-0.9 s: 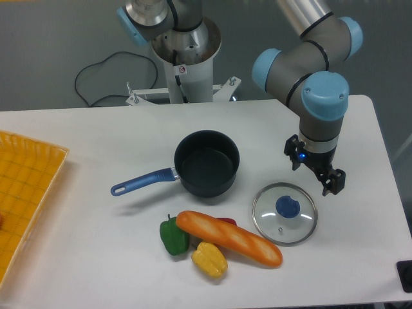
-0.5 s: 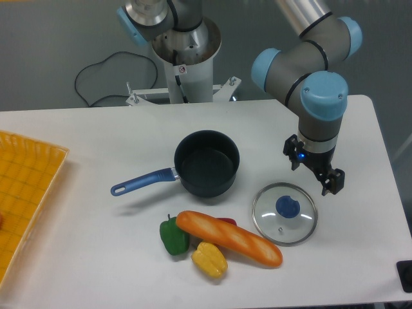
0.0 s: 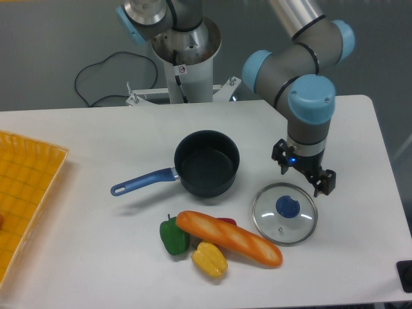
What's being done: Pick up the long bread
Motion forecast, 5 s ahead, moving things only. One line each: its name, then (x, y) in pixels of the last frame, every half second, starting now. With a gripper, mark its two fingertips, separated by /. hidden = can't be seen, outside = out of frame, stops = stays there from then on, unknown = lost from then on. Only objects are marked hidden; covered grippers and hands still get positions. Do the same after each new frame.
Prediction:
long bread loaf: (229, 238) (229, 238) (229, 238) (229, 238) (229, 238) (229, 238) (230, 238) (232, 236) (231, 225) (218, 205) (203, 183)
red bell pepper: (221, 230) (221, 230) (221, 230) (221, 230) (221, 230) hidden (220, 225) (217, 220) (215, 217) stops
gripper: (317, 193)/(286, 173) (297, 200)/(265, 183) (278, 224)/(254, 199) (249, 233)/(232, 204) (236, 239)/(221, 209) (236, 239)/(221, 212) (233, 235)/(225, 221) (230, 229)/(229, 226) (231, 221)/(230, 219) (222, 197)/(220, 195) (203, 176)/(201, 173)

